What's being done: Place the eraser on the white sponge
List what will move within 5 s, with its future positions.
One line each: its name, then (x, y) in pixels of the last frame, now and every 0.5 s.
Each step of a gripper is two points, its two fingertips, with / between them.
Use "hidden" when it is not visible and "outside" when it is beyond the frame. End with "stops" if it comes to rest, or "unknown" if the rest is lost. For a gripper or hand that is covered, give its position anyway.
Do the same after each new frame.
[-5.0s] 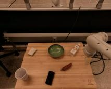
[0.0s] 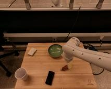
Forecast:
robot's right gripper: (69, 68)/(63, 56) (68, 69)/(61, 58) (66, 70)/(59, 59) (65, 71)/(57, 61) (62, 72)/(55, 62) (60, 74)/(52, 64) (57, 75)/(49, 65) (56, 75)/(47, 67) (56, 80)/(46, 72) (56, 82)/(44, 76) (55, 82)/(44, 77)

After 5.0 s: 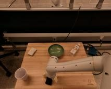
black rectangular eraser: (50, 78) (49, 76) (49, 74) (48, 72) (48, 70) (47, 68) (47, 65) (46, 63) (46, 61) (45, 59) (45, 57)
robot's right gripper: (55, 82)/(44, 77) (52, 81)/(47, 79) (51, 80)/(49, 79) (51, 77)/(48, 76) (50, 75)/(48, 74) (50, 72)/(47, 72) (49, 69)/(47, 68) (48, 66)/(46, 66) (47, 63)/(45, 63) (46, 61)/(44, 60) (46, 59)/(43, 58)

